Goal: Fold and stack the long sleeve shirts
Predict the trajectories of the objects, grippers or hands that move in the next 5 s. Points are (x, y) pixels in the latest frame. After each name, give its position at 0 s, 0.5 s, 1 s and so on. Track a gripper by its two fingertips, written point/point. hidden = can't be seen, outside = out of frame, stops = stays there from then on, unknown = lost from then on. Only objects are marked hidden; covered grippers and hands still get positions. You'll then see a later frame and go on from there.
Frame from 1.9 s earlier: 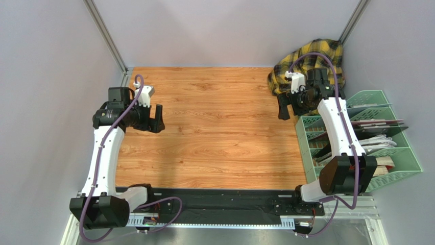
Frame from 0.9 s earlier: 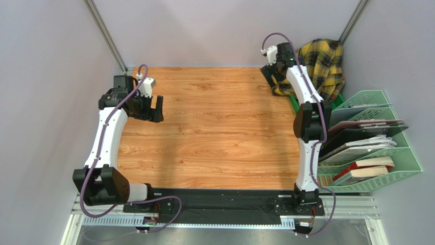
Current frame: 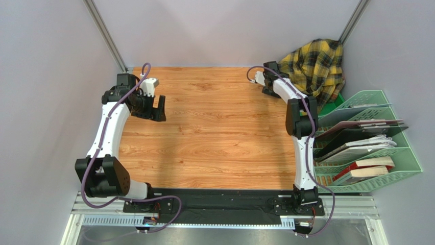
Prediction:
yellow plaid long sleeve shirt: (313, 71) (328, 62) (343, 52) (313, 55) (249, 70) (224, 119) (226, 135) (226, 136) (212, 129) (205, 126) (205, 126)
robot's left gripper: (149, 116)/(165, 119) (149, 116)/(165, 119) (147, 111)/(164, 114) (147, 109)/(164, 112) (147, 113)/(163, 113) (143, 118)/(158, 119) (172, 134)/(183, 143) (177, 142)/(177, 142) (150, 109)/(155, 111) (153, 98)/(162, 101) (151, 111)/(159, 113)
robot's right gripper: (284, 93)/(289, 80) (293, 72)/(293, 71) outside outside outside (285, 54)/(304, 51) (268, 108)/(283, 104) (261, 134)/(270, 133) (239, 134)/(246, 130) (233, 105)/(242, 94) (221, 102)/(227, 93)

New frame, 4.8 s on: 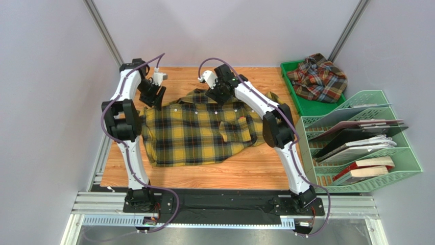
yellow plaid long sleeve shirt: (205, 126) (205, 126) (206, 126) (211, 127) (212, 128) (211, 128) (214, 120) (210, 137) (207, 149) stops
robot's left gripper: (153, 107)/(161, 110) (149, 117)/(157, 119) (151, 111)/(151, 111) (160, 157)/(160, 157) (148, 108)/(154, 113) (155, 113)/(155, 113) (168, 87)/(168, 87) (176, 133)/(179, 137) (164, 114)/(170, 120) (180, 108)/(179, 118) (175, 132)/(174, 133)
robot's right gripper: (220, 102)/(226, 92) (221, 107)/(227, 94) (227, 94)/(227, 94) (236, 80)/(236, 80) (237, 89)/(237, 89) (236, 88)/(236, 88) (244, 75)/(244, 75) (267, 143)/(267, 143) (269, 141)/(269, 141) stops

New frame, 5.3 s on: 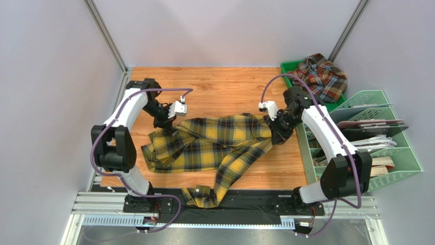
yellow plaid long sleeve shirt: (207, 149) (206, 106) (208, 103) (210, 129) (211, 131) (210, 130) (207, 128) (206, 131) stops
robot's left gripper: (172, 130)/(172, 130) (157, 75)/(157, 75) (108, 9)/(108, 9) (156, 140)/(157, 140) (174, 133)/(177, 142) (172, 135)/(176, 143) (161, 136)/(167, 143) (161, 125)/(167, 131) (213, 143)/(212, 155) (242, 150)/(237, 163) (247, 156)/(242, 163)
robot's right gripper: (274, 143)/(274, 143) (273, 79)/(273, 79) (305, 30)/(305, 30) (281, 139)/(285, 135) (273, 159)/(277, 153) (268, 189)/(266, 178) (252, 164)/(252, 164) (246, 111)/(247, 109) (261, 137)/(265, 136) (264, 153)/(268, 153) (266, 155)/(271, 155)

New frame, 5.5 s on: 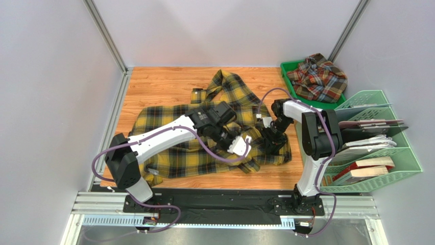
yellow plaid long sleeve shirt: (207, 132) (207, 132) (206, 128) (204, 119) (203, 114) (205, 113) (205, 113) (205, 113) (205, 113) (207, 113) (206, 100)
robot's left gripper: (237, 153)/(237, 153) (207, 98)/(210, 106) (159, 122)/(166, 126) (155, 112)/(157, 113) (155, 96)/(161, 100) (156, 100)/(163, 108) (155, 114)/(162, 120) (154, 117)/(160, 124) (153, 117)/(157, 122) (149, 125)/(150, 126) (135, 86)/(135, 86)
robot's right gripper: (267, 155)/(272, 154) (265, 144)/(271, 142) (256, 141)/(263, 139) (252, 129)/(259, 128) (251, 112)/(258, 109) (239, 98)/(247, 93) (232, 94)/(241, 91) (229, 98)/(231, 97) (234, 93)/(234, 93) (241, 89)/(241, 89) (264, 72)/(264, 72)

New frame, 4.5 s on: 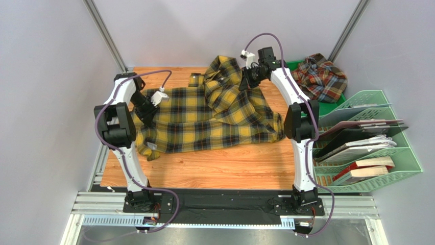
yellow plaid long sleeve shirt: (207, 113) (206, 100) (203, 106) (201, 113) (198, 119) (198, 119) (197, 121) stops
robot's left gripper: (149, 125)/(150, 127) (136, 82)/(136, 82) (140, 157)/(143, 167) (144, 129)/(149, 136) (154, 130)/(159, 133) (154, 124)/(161, 127) (153, 120)/(160, 125) (154, 130)/(160, 136) (154, 133)/(161, 138) (154, 135)/(161, 141) (207, 163)/(204, 180)
robot's right gripper: (241, 89)/(241, 89) (262, 70)/(262, 70) (261, 161)/(261, 150) (253, 119)/(258, 116) (253, 111)/(259, 108) (265, 110)/(280, 106) (259, 128)/(259, 128) (265, 180)/(265, 179) (226, 177)/(226, 177) (231, 152)/(231, 152) (248, 140)/(256, 135)

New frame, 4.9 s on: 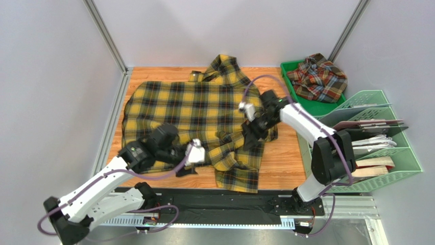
yellow plaid long sleeve shirt: (197, 124) (197, 124) (197, 125) (206, 140) (209, 144) stops
robot's left gripper: (199, 156)/(198, 172) (236, 180)/(231, 194) (233, 188)/(233, 188) (239, 207)/(238, 208) (208, 152)/(207, 161) (161, 144)/(164, 148) (155, 165)/(156, 167) (159, 88)/(165, 94) (160, 91)/(165, 95) (158, 92)/(161, 96) (158, 91)/(161, 94)
robot's right gripper: (244, 150)/(250, 143) (256, 138)/(263, 136) (256, 133)/(263, 132) (257, 132)/(264, 130) (258, 140)/(265, 136) (265, 147)/(271, 143) (269, 156)/(275, 150) (263, 94)/(271, 92) (255, 94)/(264, 93) (255, 92)/(264, 90) (258, 90)/(258, 90)

